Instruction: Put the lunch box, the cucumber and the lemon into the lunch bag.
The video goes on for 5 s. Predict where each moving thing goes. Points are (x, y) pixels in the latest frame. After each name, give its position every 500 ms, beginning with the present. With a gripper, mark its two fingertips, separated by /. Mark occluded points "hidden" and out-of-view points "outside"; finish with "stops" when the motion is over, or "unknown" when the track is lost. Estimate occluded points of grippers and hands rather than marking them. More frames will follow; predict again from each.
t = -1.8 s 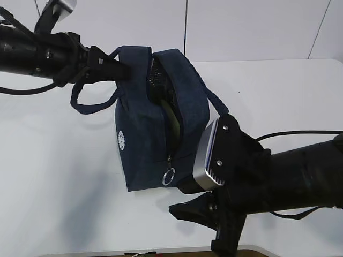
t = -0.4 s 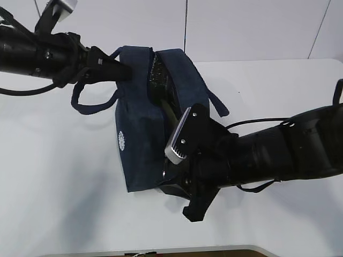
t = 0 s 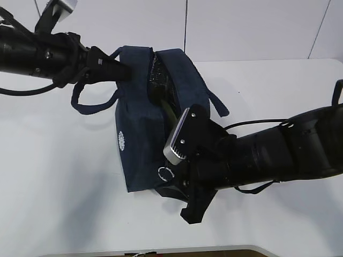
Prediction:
navy blue lunch bag: (160, 119) (160, 119) (160, 119) (160, 119) (160, 119) (160, 119) (160, 119) (157, 121) (154, 123) stops
robot's left gripper: (132, 74)/(132, 74) (132, 74)/(132, 74) (132, 74)/(132, 74) (133, 74)/(133, 74) (133, 74)/(133, 74) (133, 74)/(133, 74) (131, 74)/(137, 74) (124, 64)/(135, 65) (91, 70)/(104, 74) (79, 98)/(91, 104) (77, 122)/(88, 127)
robot's right gripper: (157, 192)/(164, 173) (157, 184)/(165, 167) (160, 178)/(166, 166) (158, 183)/(164, 171) (157, 181)/(163, 170) (160, 175)/(160, 175) (160, 175)/(160, 175) (160, 175)/(160, 175) (160, 175)/(160, 175) (158, 176)/(158, 176) (157, 176)/(157, 176)

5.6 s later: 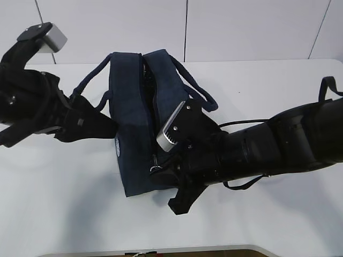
navy blue lunch bag: (152, 123) (152, 123) (153, 123) (157, 122) (159, 121) (159, 121) (158, 121) stops
robot's left gripper: (103, 123)/(118, 128) (107, 128)/(125, 131) (118, 137)/(135, 139) (135, 136)/(139, 137) (138, 135)/(138, 135) (138, 136)/(138, 136) (138, 136)/(138, 136) (137, 136)/(138, 136) stops
robot's right gripper: (152, 178)/(152, 178) (152, 178)/(152, 178) (151, 178)/(151, 178) (151, 179)/(151, 178) (153, 180)/(153, 180) (160, 180)/(161, 180) (165, 179)/(165, 179) (171, 192)/(171, 192) (168, 186)/(168, 186) (175, 192)/(176, 191) (177, 185)/(177, 185)

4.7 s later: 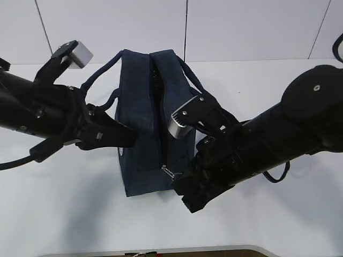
navy blue lunch bag: (156, 122) (156, 123) (155, 124) (155, 124) (155, 124) (155, 125) (155, 128) stops
robot's right gripper: (176, 190)/(176, 190) (177, 186)/(177, 186) (170, 170)/(171, 170) (168, 167)/(168, 167) (170, 149)/(170, 149) (170, 136)/(170, 136) (168, 128)/(169, 128) (167, 124)/(167, 124) (156, 102)/(156, 102) (144, 86)/(144, 86) (156, 81)/(157, 81)

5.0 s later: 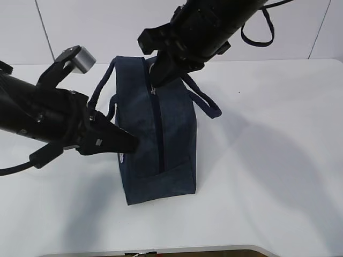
navy blue lunch bag: (156, 129) (156, 129) (156, 129) (156, 129) (156, 128) (157, 128) (157, 128) (158, 128) (154, 124) (149, 119) (144, 115)
robot's left gripper: (137, 145)/(137, 145) (137, 146)/(137, 146) (137, 147)/(137, 147) (136, 148)/(136, 148) (136, 149)/(136, 149) (137, 149)/(137, 149) (137, 149)/(137, 149) (135, 146)/(135, 146) (123, 131)/(123, 131) (105, 109)/(105, 109) (95, 108)/(95, 108)
robot's right gripper: (156, 81)/(157, 81) (151, 69)/(151, 69) (152, 56)/(152, 56) (147, 49)/(147, 49) (145, 46)/(146, 46) (150, 44)/(150, 44) (154, 51)/(155, 51) (160, 60)/(160, 60) (179, 70)/(180, 70) (182, 53)/(182, 53) (180, 56)/(180, 56)

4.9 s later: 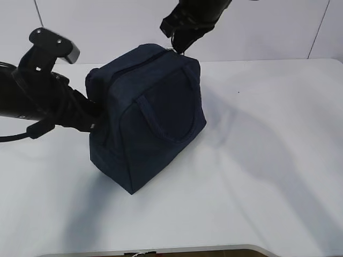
navy blue lunch bag: (145, 115) (140, 115) (135, 117) (133, 119) (132, 119) (131, 119) stops
robot's left gripper: (101, 109)/(101, 109) (77, 98)/(77, 98) (72, 92)/(72, 92) (70, 91)/(70, 91) (69, 91)/(70, 91) (65, 89)/(68, 91) (54, 78)/(67, 92) (49, 73)/(60, 98) (80, 74)/(85, 104) (109, 87)/(111, 116) (104, 95)/(104, 96)
robot's right gripper: (178, 51)/(178, 50) (191, 60)/(191, 60) (194, 78)/(194, 78) (185, 75)/(186, 75) (178, 69)/(178, 69) (161, 56)/(162, 57) (169, 64)/(169, 64) (169, 66)/(170, 66) (168, 68)/(168, 68) (166, 68)/(167, 68) (165, 68)/(165, 68)

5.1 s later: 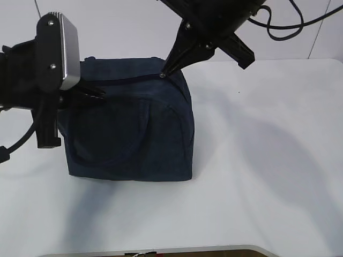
navy blue lunch bag: (128, 119) (126, 120) (125, 117) (124, 115) (121, 114) (116, 112) (112, 109) (105, 106) (102, 106) (100, 105) (99, 105)
robot's left gripper: (103, 96)/(103, 97) (100, 92)/(100, 92) (95, 84)/(95, 85) (92, 80)/(92, 80) (89, 78)/(89, 78) (85, 76)/(85, 76) (82, 72)/(82, 72) (74, 67)/(74, 67) (69, 64)/(69, 65) stops
robot's right gripper: (166, 70)/(166, 70) (178, 73)/(178, 73) (184, 70)/(185, 70) (189, 72)/(189, 72) (193, 87)/(193, 87) (177, 91)/(177, 91) (187, 89)/(187, 89) (181, 102)/(181, 103) (174, 116)/(174, 116) (171, 128)/(171, 128) (167, 132)/(167, 132)

